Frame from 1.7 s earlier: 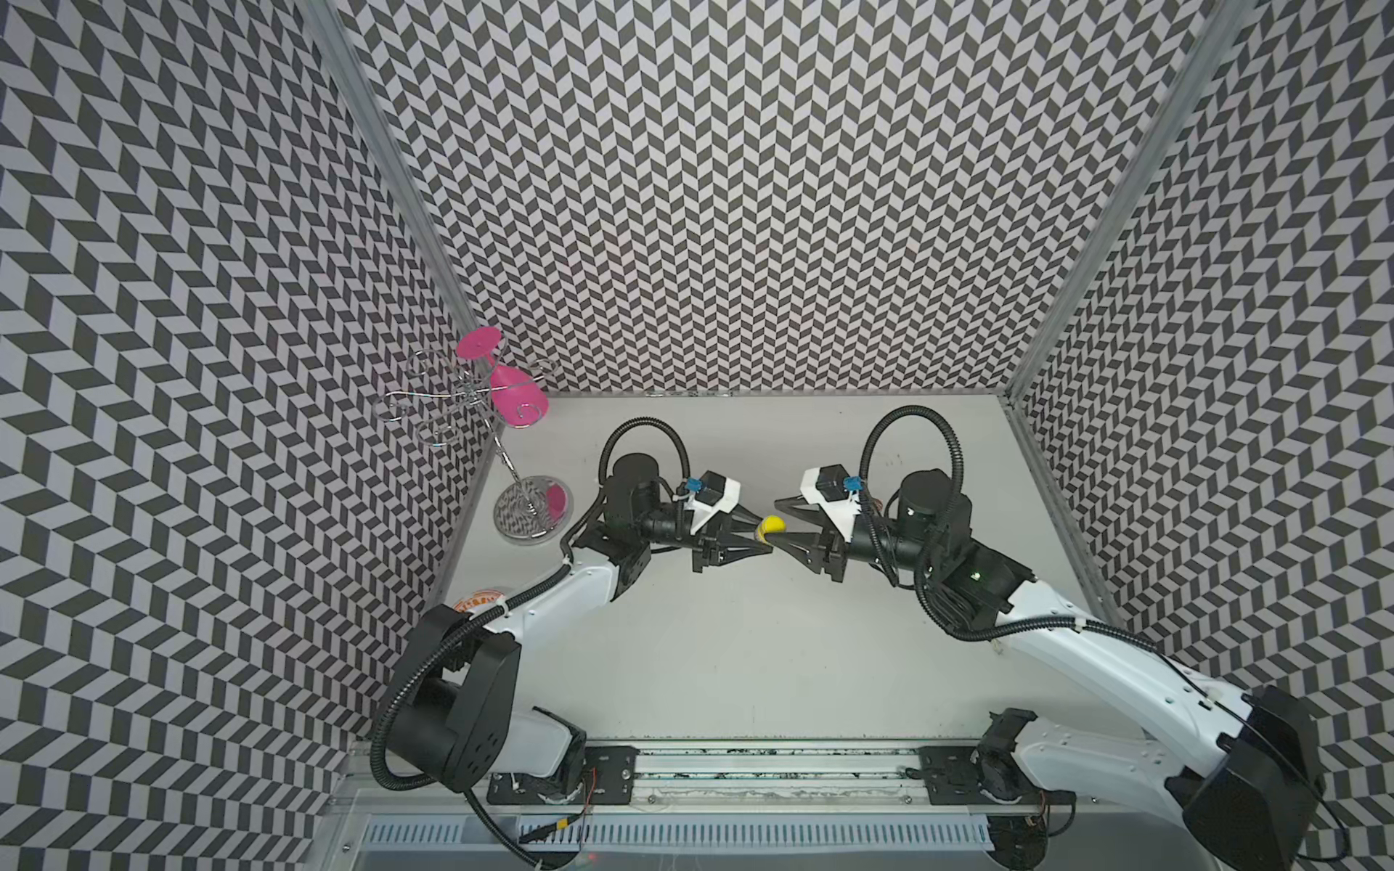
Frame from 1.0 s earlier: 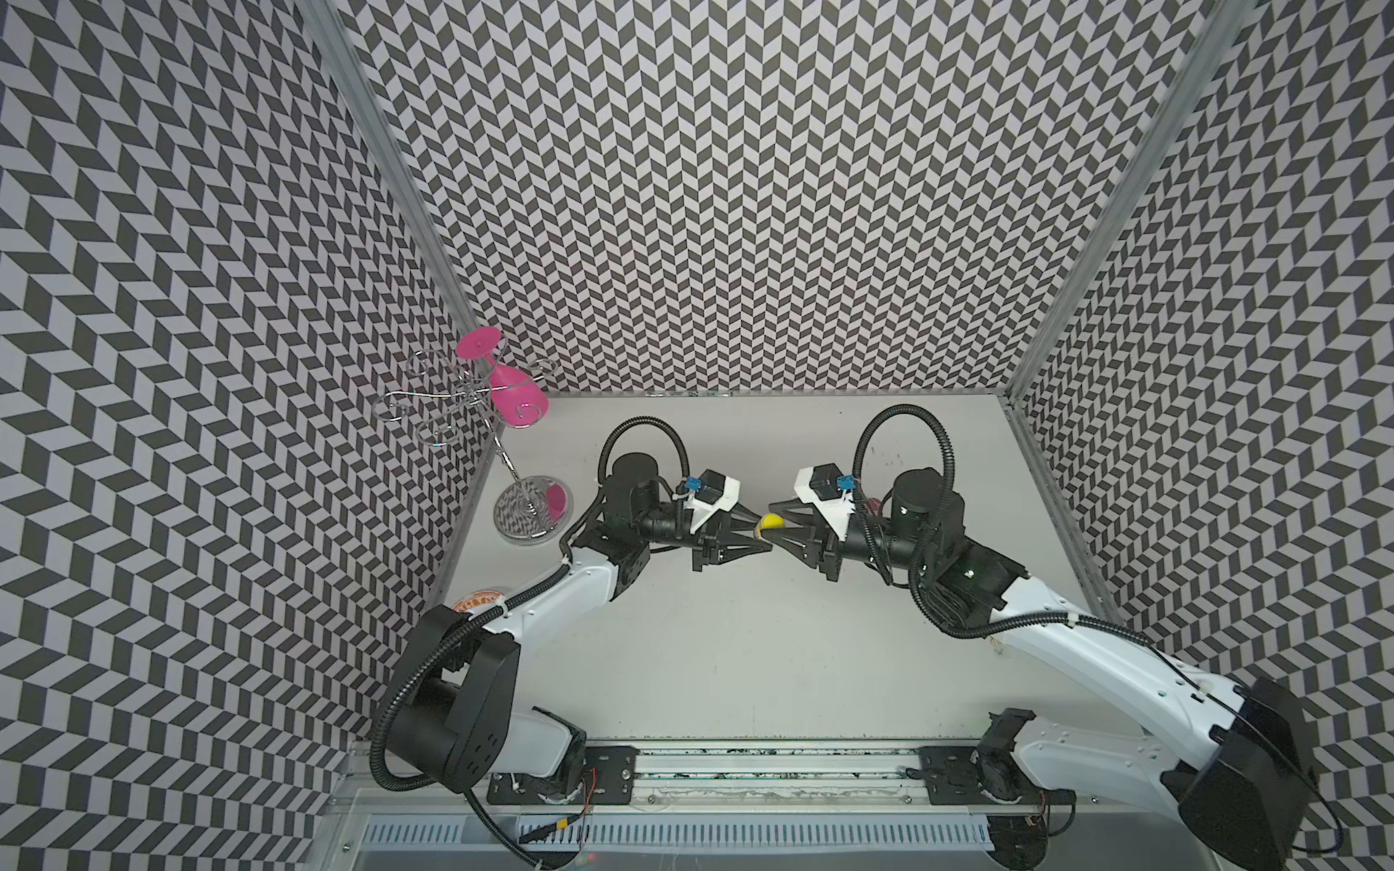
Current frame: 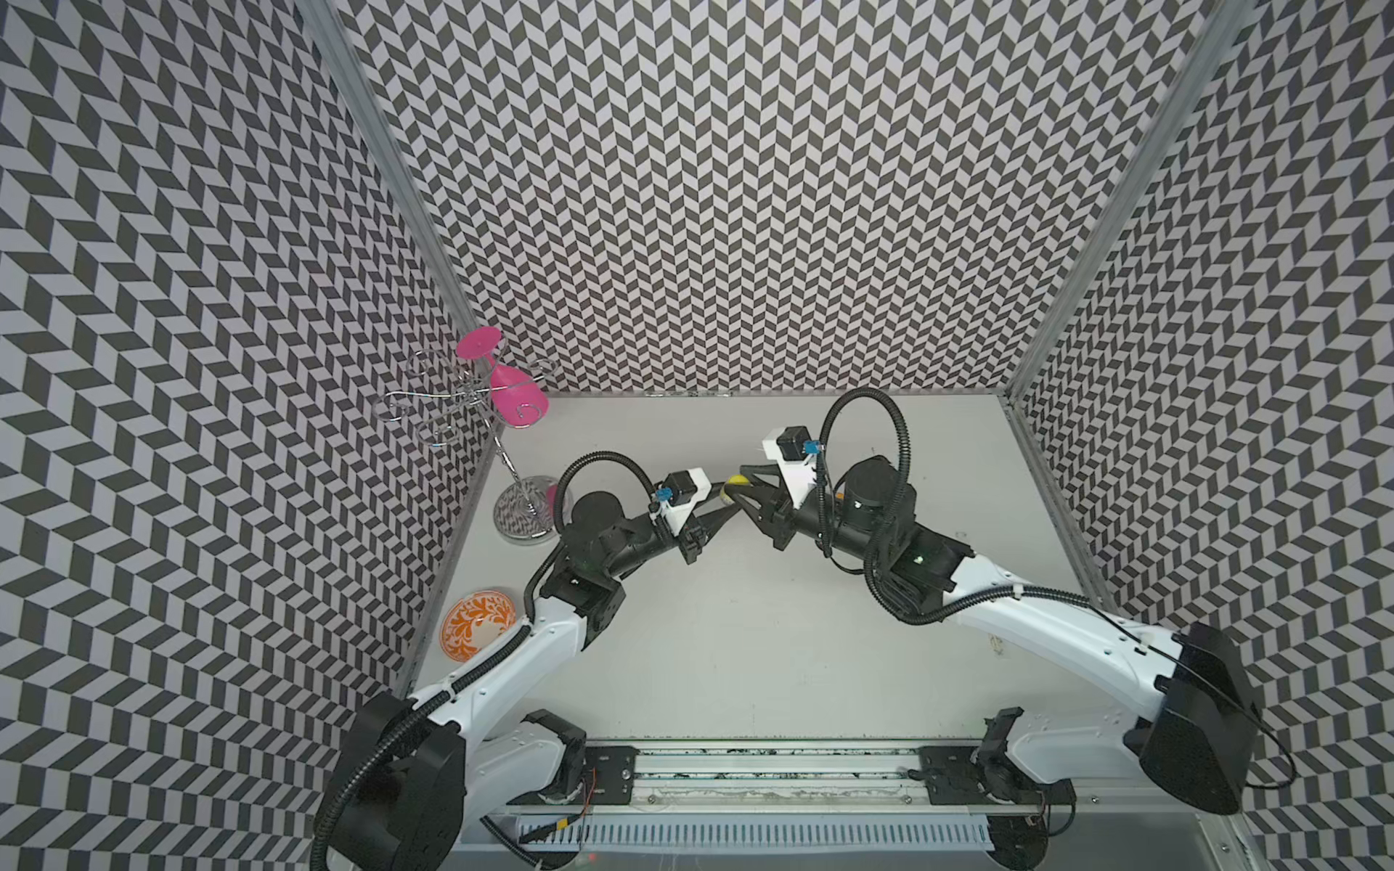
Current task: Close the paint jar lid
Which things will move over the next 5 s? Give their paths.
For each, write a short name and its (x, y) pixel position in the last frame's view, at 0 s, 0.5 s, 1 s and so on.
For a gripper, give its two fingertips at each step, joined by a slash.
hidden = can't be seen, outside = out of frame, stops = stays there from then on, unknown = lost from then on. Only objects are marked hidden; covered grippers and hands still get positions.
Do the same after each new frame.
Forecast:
paint jar with yellow lid: (734, 488) (700, 462) (713, 464) (748, 482) (760, 522) (760, 520) (758, 519) (747, 505) (718, 481) (701, 473) (682, 444)
left gripper: (730, 483)/(740, 505) (695, 457)/(708, 474) (709, 459)/(722, 477) (746, 477)/(756, 498) (758, 514)/(764, 542) (758, 514)/(764, 542) (756, 512)/(763, 541) (744, 498)/(753, 524) (710, 476)/(723, 498) (694, 467)/(705, 487) (676, 441)/(690, 455)
right gripper: (740, 468)/(725, 490) (729, 475)/(704, 493) (773, 473)/(742, 496) (836, 469)/(801, 501) (777, 486)/(764, 538) (762, 492)/(756, 535) (757, 497)/(751, 527) (746, 484)/(737, 510) (721, 461)/(705, 482) (711, 453)/(692, 469) (776, 493)/(742, 512)

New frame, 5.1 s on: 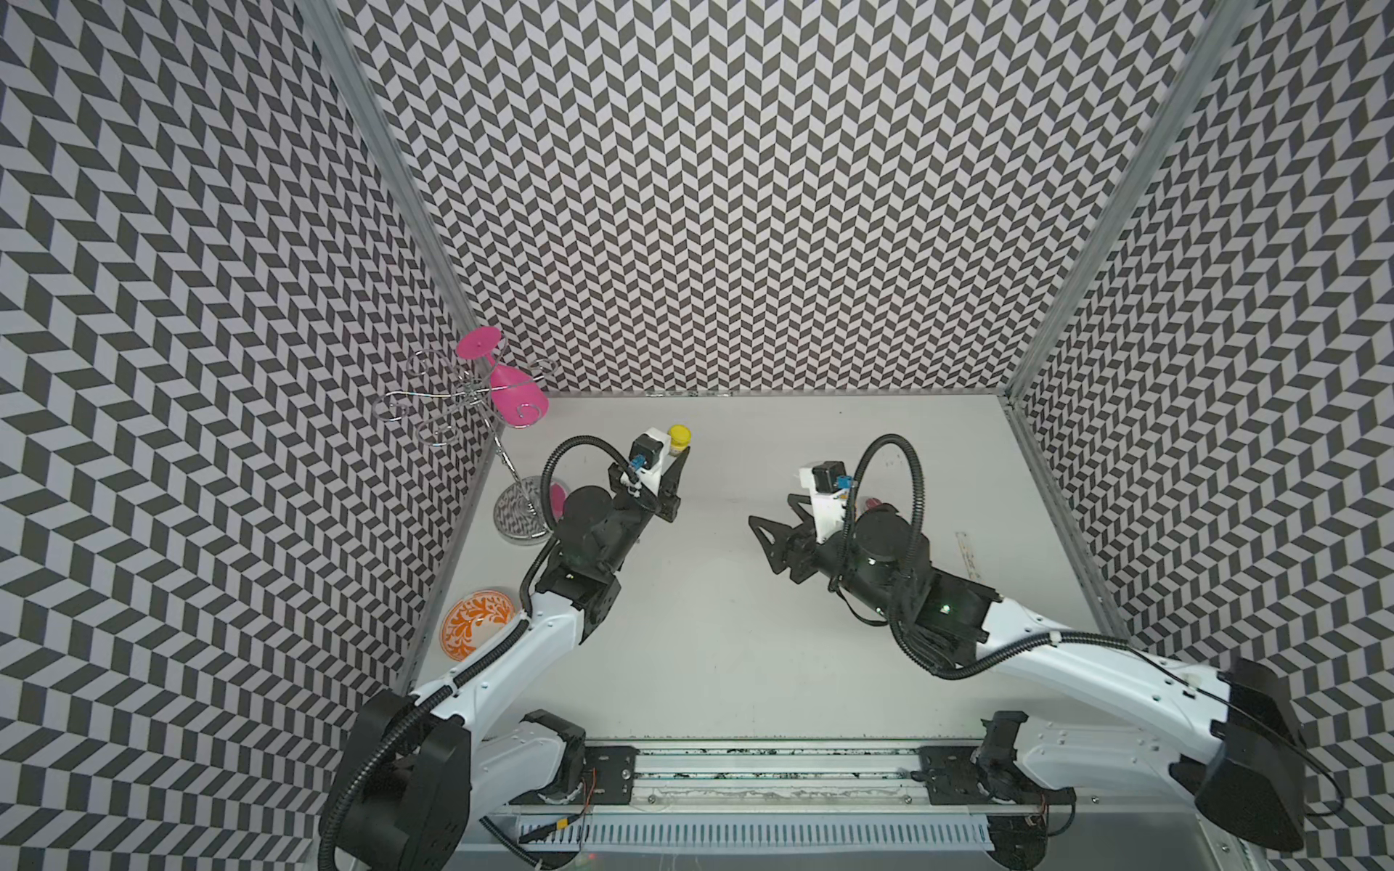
paint jar with yellow lid: (680, 440) (723, 482) (758, 516) (758, 518) (758, 517) (748, 499) (708, 475) (685, 461) (681, 447) (756, 505) (759, 518)
left gripper: (673, 438)/(688, 451) (719, 478)/(729, 498) (756, 510)/(762, 536) (756, 510)/(762, 538) (756, 510)/(762, 536) (744, 492)/(752, 517) (700, 469)/(711, 489) (678, 456)/(690, 474) (675, 443)/(689, 459) (755, 496)/(762, 521) (758, 510)/(762, 536)
right gripper: (786, 499)/(749, 518) (781, 487)/(755, 523) (774, 479)/(759, 528) (759, 490)/(751, 531) (754, 496)/(747, 526) (745, 477)/(737, 504) (711, 457)/(696, 476) (720, 466)/(697, 481) (785, 496)/(754, 517) (784, 483)/(768, 525) (760, 497)/(755, 534)

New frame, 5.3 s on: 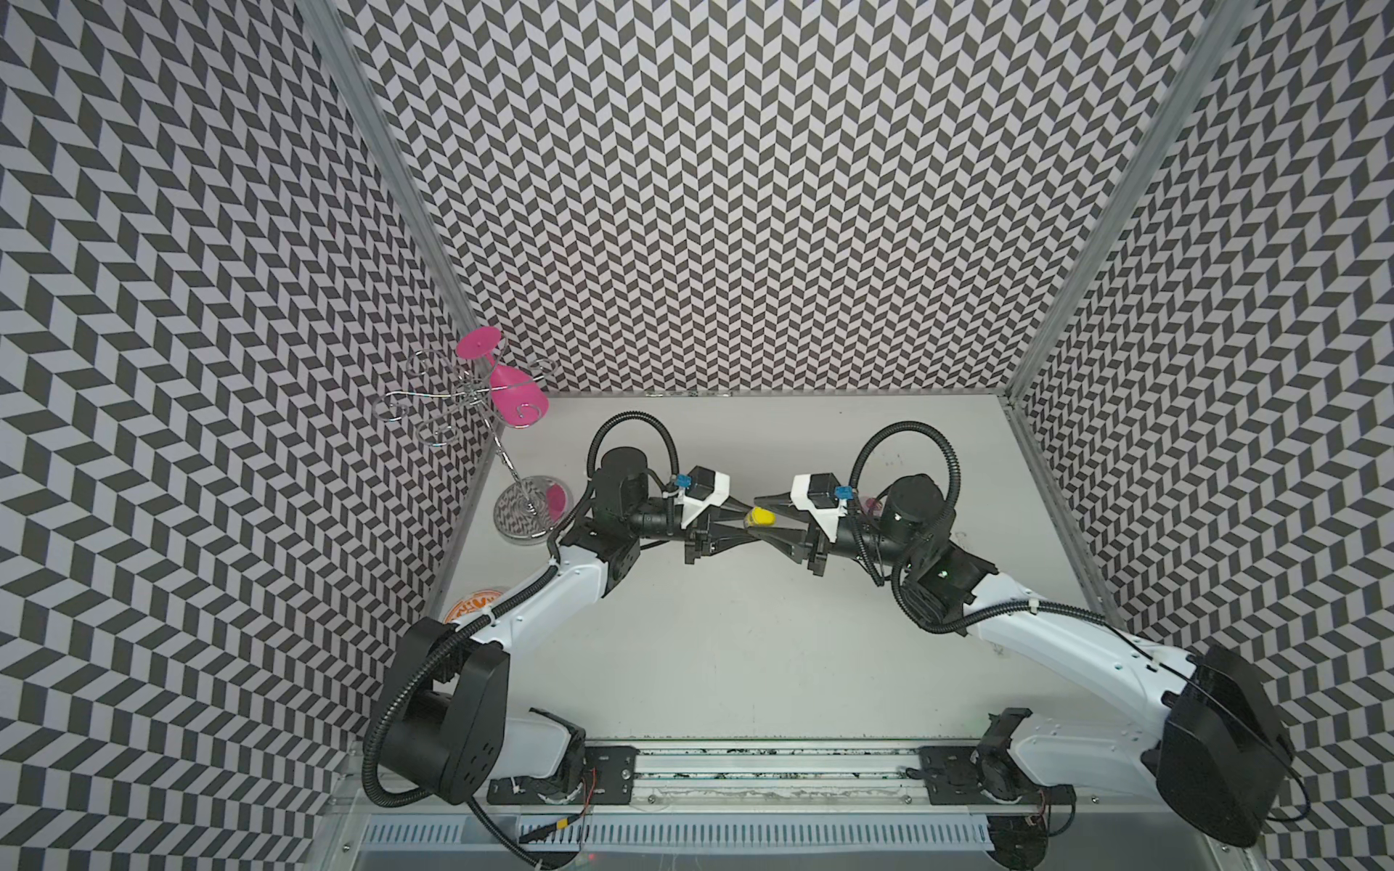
paint jar with yellow lid: (760, 518) (760, 516) (760, 516) (760, 516) (760, 515) (757, 510) (752, 503) (747, 496) (712, 475) (677, 453) (675, 453)
left gripper: (758, 510)/(762, 536) (758, 510)/(762, 536) (758, 510)/(762, 536) (758, 510)/(762, 536) (758, 508)/(762, 534) (754, 503)/(760, 529) (749, 497)/(756, 521) (743, 490)/(752, 514) (706, 470)/(718, 489) (669, 450)/(684, 464) (667, 449)/(683, 464)
right gripper: (754, 499)/(747, 529) (758, 488)/(749, 527) (754, 492)/(745, 523) (754, 488)/(745, 523) (752, 486)/(743, 519) (748, 483)/(741, 513) (743, 478)/(737, 505) (738, 473)/(734, 496) (734, 487)/(720, 508) (730, 501)/(706, 520) (737, 503)/(709, 525)

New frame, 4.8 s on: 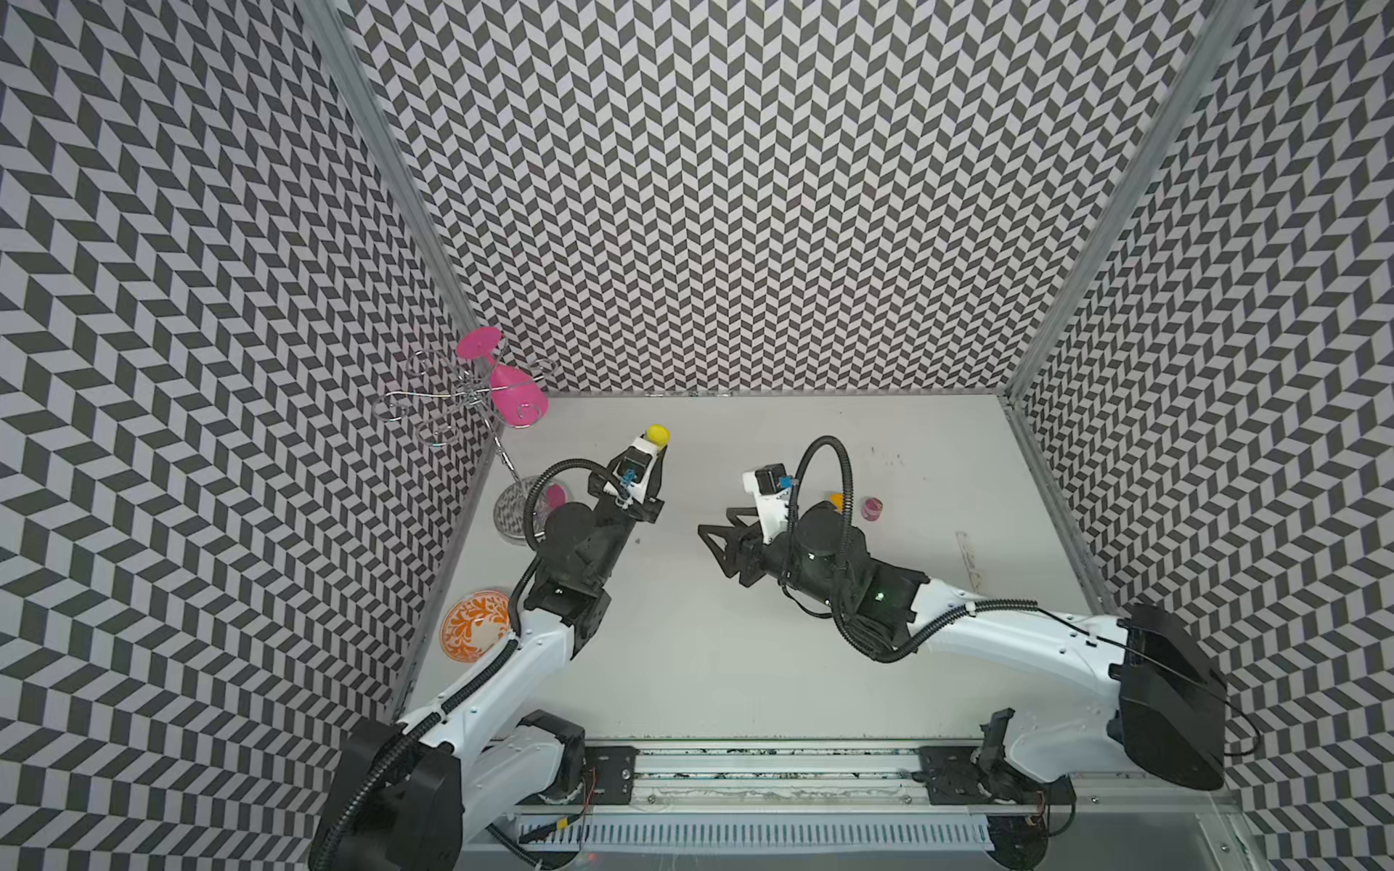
paint jar with yellow lid: (656, 440) (704, 474) (752, 507) (752, 510) (751, 504) (741, 492) (721, 479) (699, 464) (677, 448) (719, 474) (757, 517)
left gripper: (647, 438)/(664, 449) (698, 467)/(711, 487) (749, 496)/(758, 525) (749, 499)/(756, 527) (748, 494)/(755, 521) (735, 483)/(745, 506) (712, 471)/(724, 492) (690, 456)/(705, 476) (669, 441)/(685, 459) (713, 466)/(725, 489) (754, 506)/(760, 533)
right gripper: (728, 510)/(697, 527) (750, 493)/(726, 523) (773, 477)/(756, 518) (754, 487)/(745, 522) (752, 485)/(743, 512) (745, 473)/(732, 497) (738, 474)/(721, 493) (748, 489)/(726, 505) (758, 504)/(732, 518) (775, 489)/(750, 513) (764, 488)/(750, 522)

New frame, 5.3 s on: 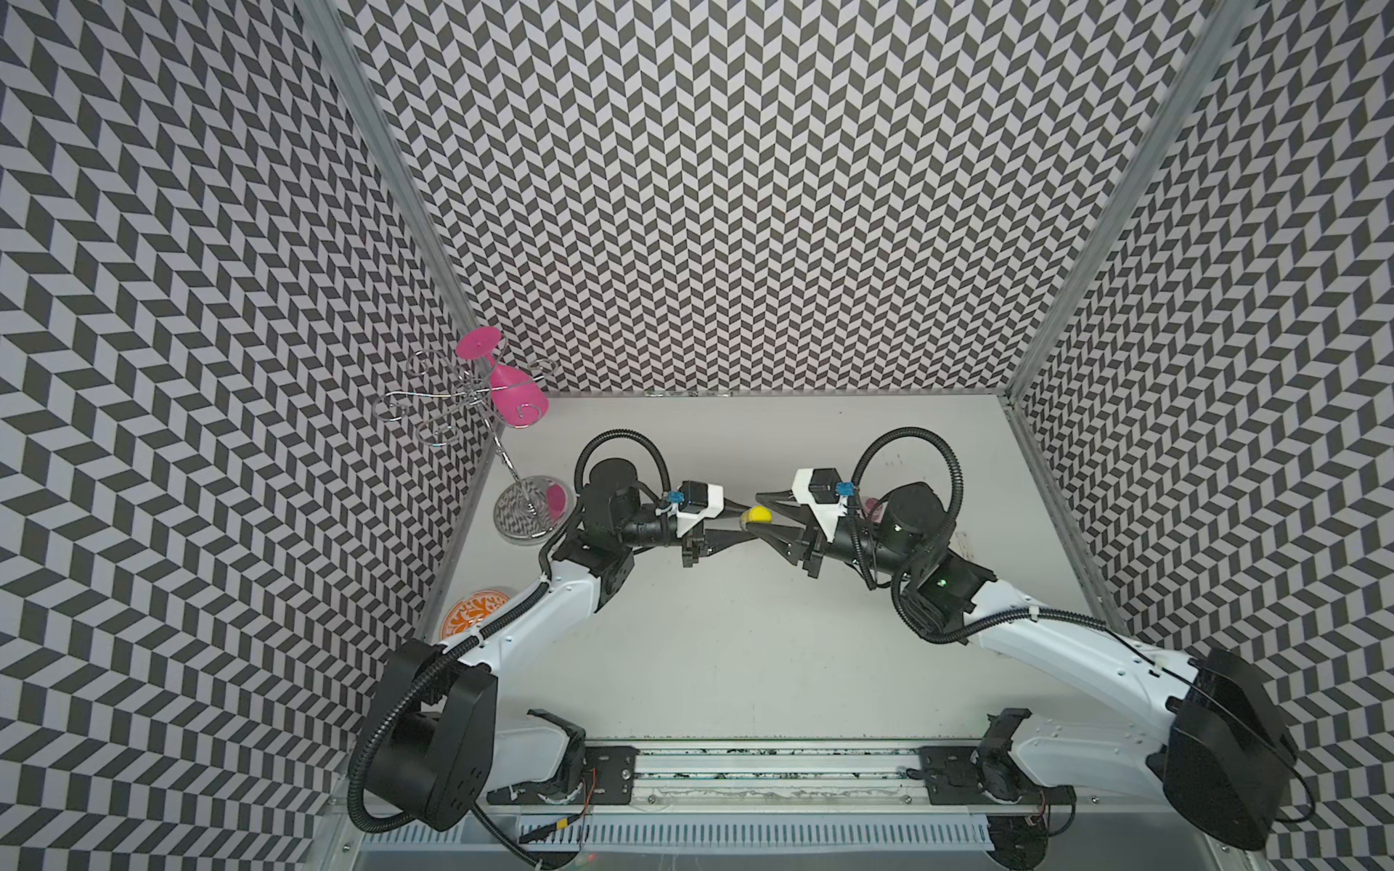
paint jar with yellow lid: (756, 518) (752, 508) (748, 498) (745, 490) (745, 488) (743, 486) (738, 475) (752, 505) (754, 514) (753, 511) (748, 501)
left gripper: (754, 507)/(760, 533) (747, 498)/(755, 524) (740, 489)/(751, 515) (734, 481)/(747, 507) (734, 477)/(747, 505) (734, 477)/(745, 503) (732, 466)/(744, 488) (750, 494)/(756, 519) (752, 501)/(756, 529) (751, 500)/(755, 528) (743, 490)/(750, 516)
right gripper: (756, 494)/(747, 525) (752, 487)/(742, 512) (748, 479)/(736, 500) (747, 470)/(734, 490) (745, 468)/(732, 486) (745, 468)/(730, 486) (781, 468)/(752, 499) (789, 480)/(771, 513) (770, 492)/(759, 528) (760, 493)/(751, 521) (756, 485)/(748, 512)

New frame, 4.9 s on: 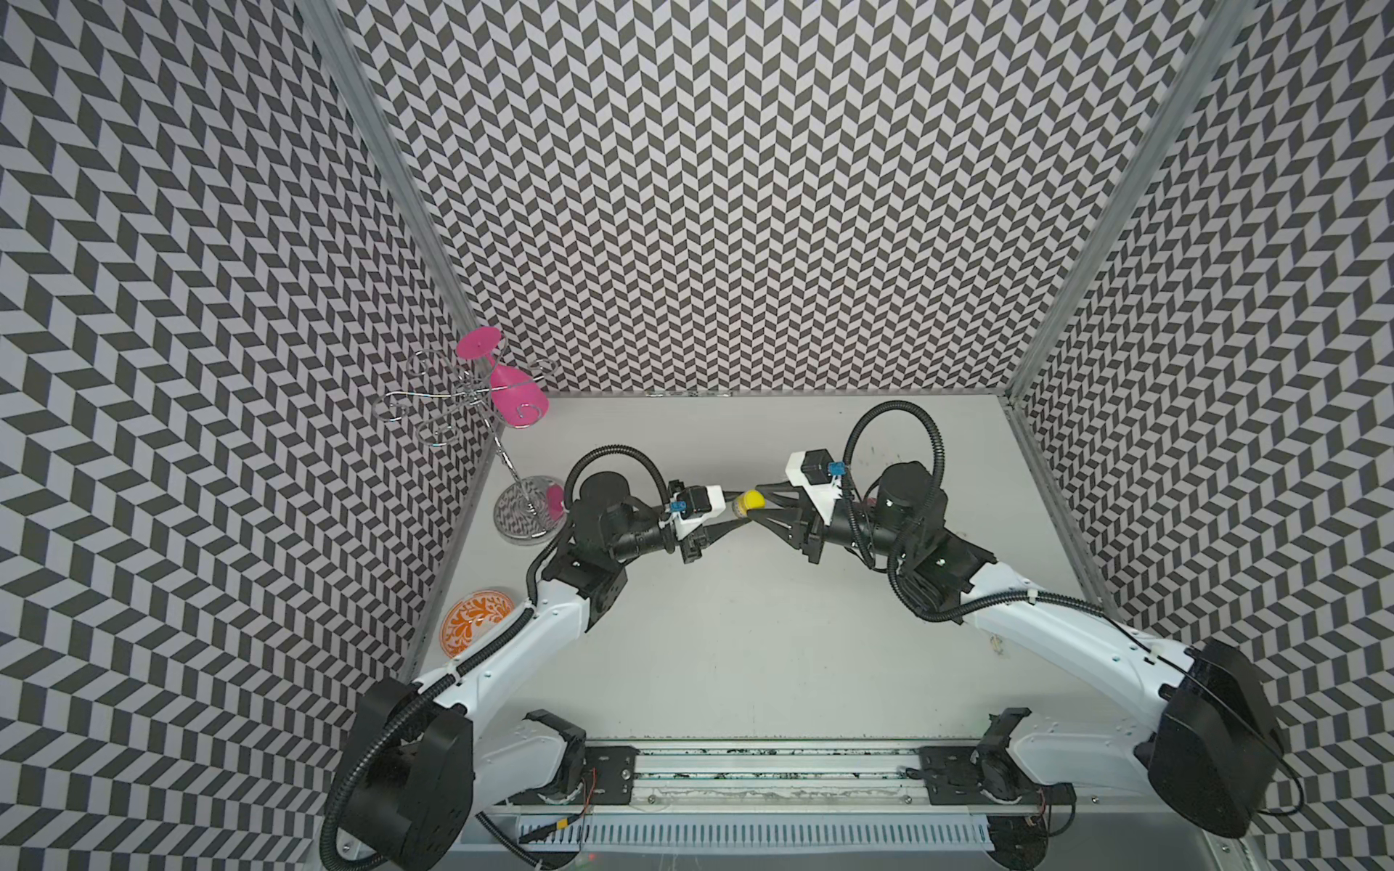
paint jar with yellow lid: (749, 503) (737, 489) (725, 475) (727, 476) (736, 486) (737, 480) (760, 470) (795, 478) (820, 498) (829, 518) (832, 529)
left gripper: (745, 492)/(752, 518) (731, 478)/(741, 503) (717, 465)/(731, 487) (719, 465)/(731, 489) (730, 475)/(738, 501) (727, 466)/(748, 509) (722, 454)/(757, 517) (719, 446)/(757, 508) (718, 433)/(758, 487) (731, 437)/(765, 489) (738, 440)/(769, 492)
right gripper: (756, 486)/(749, 512) (757, 484)/(742, 511) (757, 482)/(736, 510) (754, 475)/(731, 503) (748, 470)/(731, 495) (747, 466)/(731, 488) (768, 455)/(751, 475) (804, 466)/(786, 482) (827, 487)/(807, 500) (837, 509)/(817, 518) (841, 523)/(821, 529)

